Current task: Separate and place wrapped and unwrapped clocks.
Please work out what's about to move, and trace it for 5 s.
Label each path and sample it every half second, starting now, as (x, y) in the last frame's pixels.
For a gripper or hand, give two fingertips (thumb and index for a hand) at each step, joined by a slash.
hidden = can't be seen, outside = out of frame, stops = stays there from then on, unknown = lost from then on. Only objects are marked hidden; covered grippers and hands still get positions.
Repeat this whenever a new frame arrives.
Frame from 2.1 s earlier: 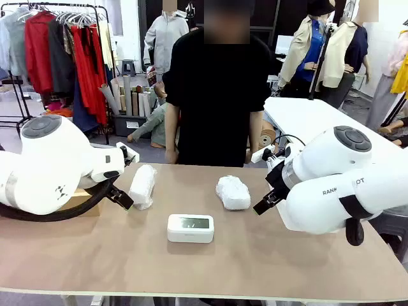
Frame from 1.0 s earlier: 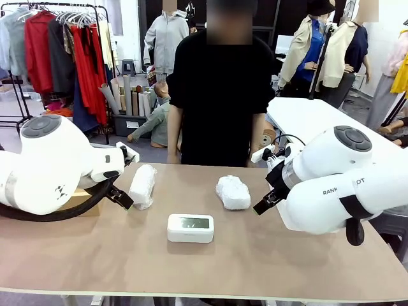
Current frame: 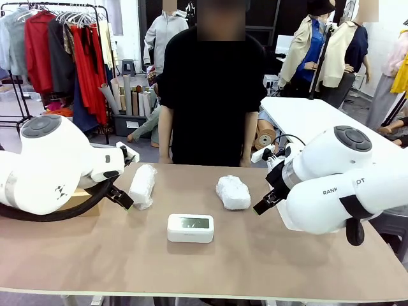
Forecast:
robot's left gripper: (129, 208)/(108, 194) (130, 213)/(109, 200) (138, 205)/(121, 192) (128, 186)/(122, 171) (124, 181)/(123, 165) (121, 180)/(121, 163) (106, 154)/(112, 136) (99, 134)/(105, 118) (91, 126)/(96, 110) stops
robot's right gripper: (276, 197)/(257, 211) (272, 199)/(252, 212) (261, 194)/(244, 206) (260, 175)/(253, 187) (267, 174)/(263, 187) (266, 173)/(263, 187) (269, 144)/(272, 159) (286, 126)/(291, 143) (299, 111)/(306, 126) (302, 113)/(310, 127) (302, 113)/(310, 127)

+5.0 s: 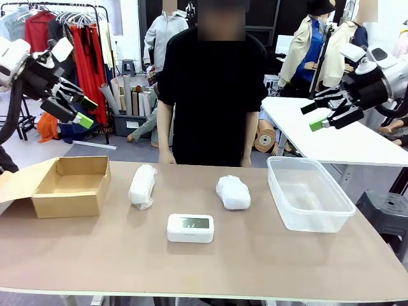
hand on the left: (175, 166)/(171, 173) (169, 132)/(173, 136) (182, 150)/(181, 161) (195, 168)/(190, 186) (197, 171)/(191, 191) (196, 171)/(190, 191) stops
hand on the right: (241, 173)/(244, 180) (242, 173)/(245, 180) (245, 172)/(248, 178) stops
robot's right gripper: (302, 113)/(310, 127) (302, 113)/(310, 127) (302, 113)/(310, 127) (302, 113)/(310, 127) (302, 113)/(310, 127) (302, 113)/(310, 127) (302, 113)/(310, 127) (302, 113)/(310, 127) (302, 113)/(310, 127) (299, 115)/(308, 130) (265, 145)/(276, 158)

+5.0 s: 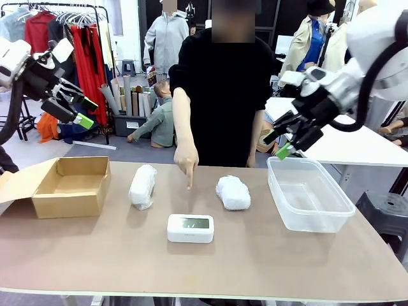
hand on the left: (194, 170)/(189, 189) (194, 169)/(188, 188) (193, 169)/(187, 187) (194, 168)/(189, 187) (194, 168)/(188, 187) (194, 168)/(187, 187) (192, 167)/(186, 186) (190, 164)/(184, 179) (184, 154)/(180, 163) (179, 147)/(176, 152) (175, 154)/(171, 159)
robot's right gripper: (265, 145)/(276, 158) (241, 170)/(247, 187) (231, 180)/(235, 199) (232, 181)/(237, 199) (212, 193)/(217, 214) (201, 199)/(204, 221) (197, 207)/(199, 229) (196, 212)/(196, 234) (198, 217)/(198, 238) (197, 221)/(197, 241) (195, 223)/(195, 240)

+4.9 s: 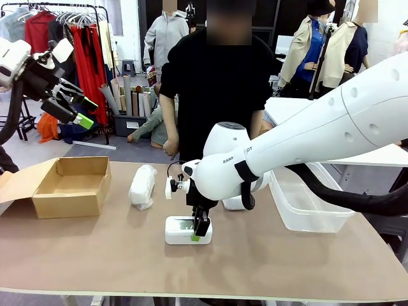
white digital clock: (188, 230) (186, 214) (194, 163) (201, 125) (204, 107) (205, 102) (205, 102) (220, 99) (257, 93) (293, 86) (328, 105)
robot's right gripper: (194, 223)/(195, 241) (191, 206)/(192, 222) (200, 158)/(201, 170) (208, 119)/(208, 130) (213, 98)/(211, 108) (213, 98)/(211, 109) (213, 98)/(211, 109) (213, 98)/(211, 109) (240, 100)/(244, 112) (304, 82)/(300, 93) (340, 106)/(322, 114)

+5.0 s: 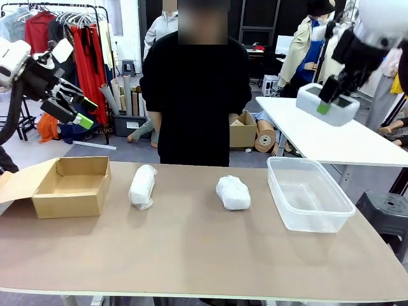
white digital clock: (328, 105) (347, 142) (346, 143) (342, 152) (330, 163) (319, 176) (310, 184) (304, 194) (304, 201) (305, 203) (304, 204)
robot's right gripper: (340, 106)/(322, 114) (361, 140)/(336, 145) (360, 142)/(335, 147) (356, 149)/(332, 154) (341, 163)/(320, 166) (330, 177)/(310, 179) (321, 183)/(301, 184) (315, 195)/(295, 194) (315, 203)/(295, 202) (316, 205)/(296, 204) (319, 204)/(295, 203)

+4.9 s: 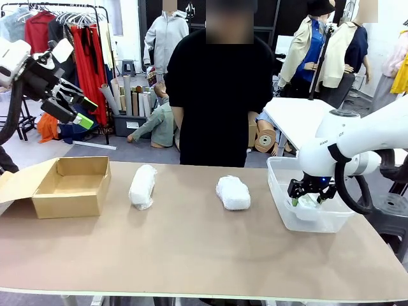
robot's right gripper: (317, 205)/(296, 204) (320, 203)/(295, 201) (320, 188)/(295, 186) (322, 176)/(297, 176) (322, 177)/(297, 177) (319, 172)/(295, 173) (299, 154)/(280, 156) (282, 142)/(274, 146) (271, 128)/(268, 134) (270, 129)/(268, 136) (271, 126)/(280, 136)

